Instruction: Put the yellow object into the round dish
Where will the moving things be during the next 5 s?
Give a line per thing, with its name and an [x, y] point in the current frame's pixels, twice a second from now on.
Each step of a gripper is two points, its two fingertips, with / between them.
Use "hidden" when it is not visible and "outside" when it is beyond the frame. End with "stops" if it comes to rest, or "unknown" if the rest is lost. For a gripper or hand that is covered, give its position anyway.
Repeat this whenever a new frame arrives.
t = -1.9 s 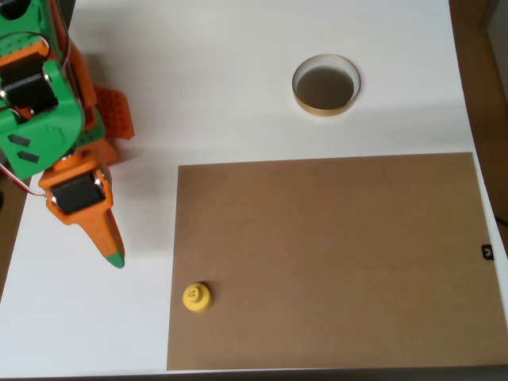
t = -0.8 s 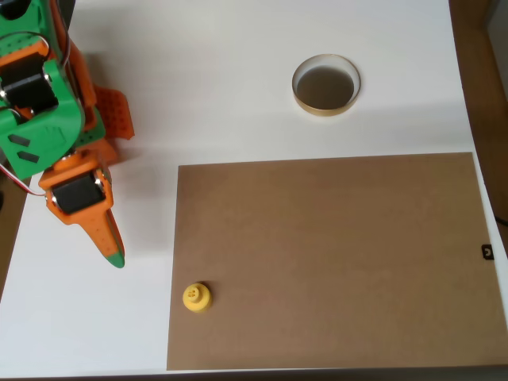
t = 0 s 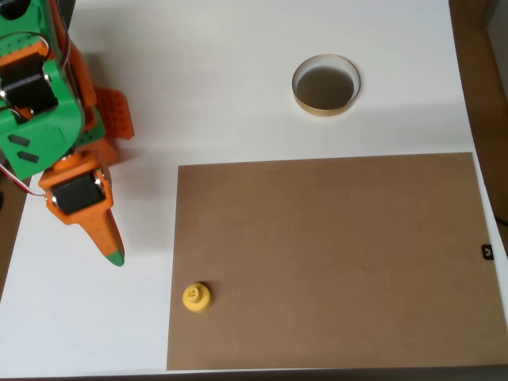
gripper: [122, 263]/[122, 264] [122, 263]/[122, 264] [122, 263]/[122, 263] [122, 263]/[122, 263] [119, 264]/[119, 264] [119, 264]/[119, 264] [119, 264]/[119, 264] [119, 264]/[119, 264] [118, 263]/[119, 268] [132, 260]/[136, 271] [162, 260]/[179, 280]

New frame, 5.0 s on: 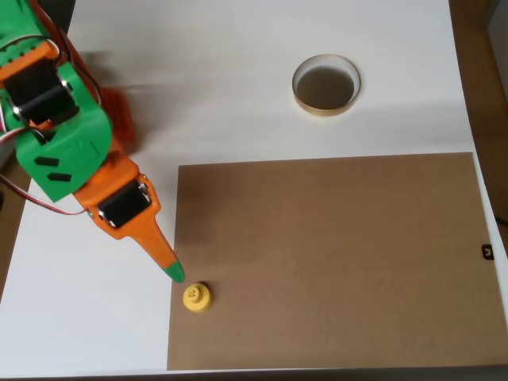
yellow cylindrical peg: [197, 297] [197, 297] [197, 297] hidden hidden hidden hidden hidden [265, 167] [281, 114] [293, 75]
gripper: [162, 260]/[179, 280] [172, 267]/[200, 299] [186, 278]/[217, 313] [187, 289]/[216, 325] [190, 293]/[205, 311] [189, 293]/[200, 304] [193, 276]/[205, 286] [228, 219]/[244, 224] [257, 175]/[274, 176] [274, 119]/[291, 116] [284, 87]/[299, 81]

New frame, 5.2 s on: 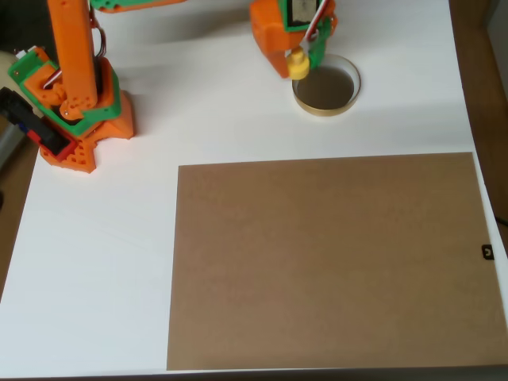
yellow cylindrical peg: [298, 64] [310, 70] [322, 75] stops
gripper: [290, 77]/[304, 71] [302, 76]/[316, 70] [317, 81]/[330, 76] [312, 87]/[326, 82] [316, 87]/[330, 82] [314, 87]/[342, 77] [305, 85]/[334, 74] [277, 108]/[310, 97] [238, 181]/[277, 180] [182, 271]/[211, 289] [131, 294]/[143, 318]

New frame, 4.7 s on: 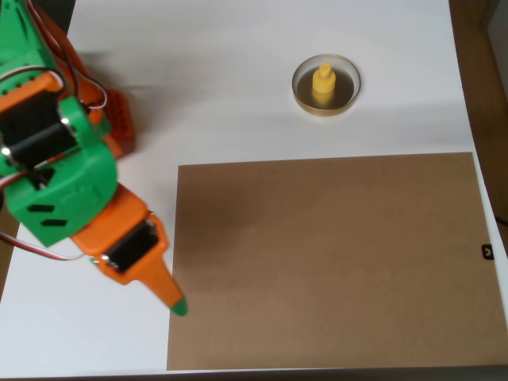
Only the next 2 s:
gripper: [157, 287]/[180, 309] [125, 291]/[135, 314] [122, 261]/[129, 276] [120, 260]/[126, 274] [114, 263]/[116, 281]

